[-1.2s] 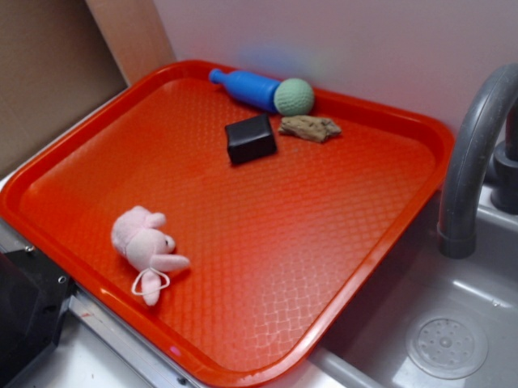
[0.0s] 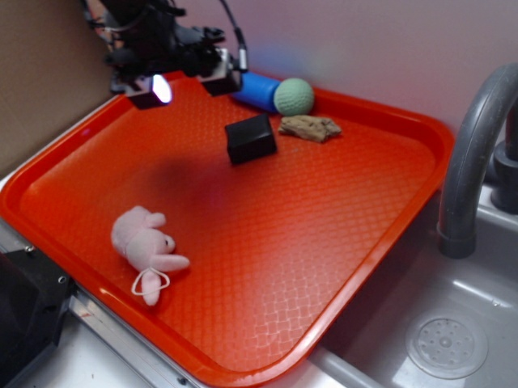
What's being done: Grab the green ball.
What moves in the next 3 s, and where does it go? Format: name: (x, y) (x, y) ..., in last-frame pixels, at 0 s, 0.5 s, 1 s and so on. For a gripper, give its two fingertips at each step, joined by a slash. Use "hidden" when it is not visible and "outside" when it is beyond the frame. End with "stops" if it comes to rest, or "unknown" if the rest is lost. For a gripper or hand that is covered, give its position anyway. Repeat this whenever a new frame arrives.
green dimpled ball: (294, 98) (294, 98) (294, 98) (294, 98) (297, 99) (270, 87) (217, 65)
brown piece of wood: (309, 129) (309, 129) (309, 129) (309, 129) (314, 128) (320, 128) (322, 130)
robot's right gripper: (171, 93)/(226, 80) (218, 68)/(272, 53) (219, 67)/(273, 53) (243, 79)/(293, 61) (260, 95)/(309, 81) (293, 100)/(329, 93) (209, 57)/(246, 53)

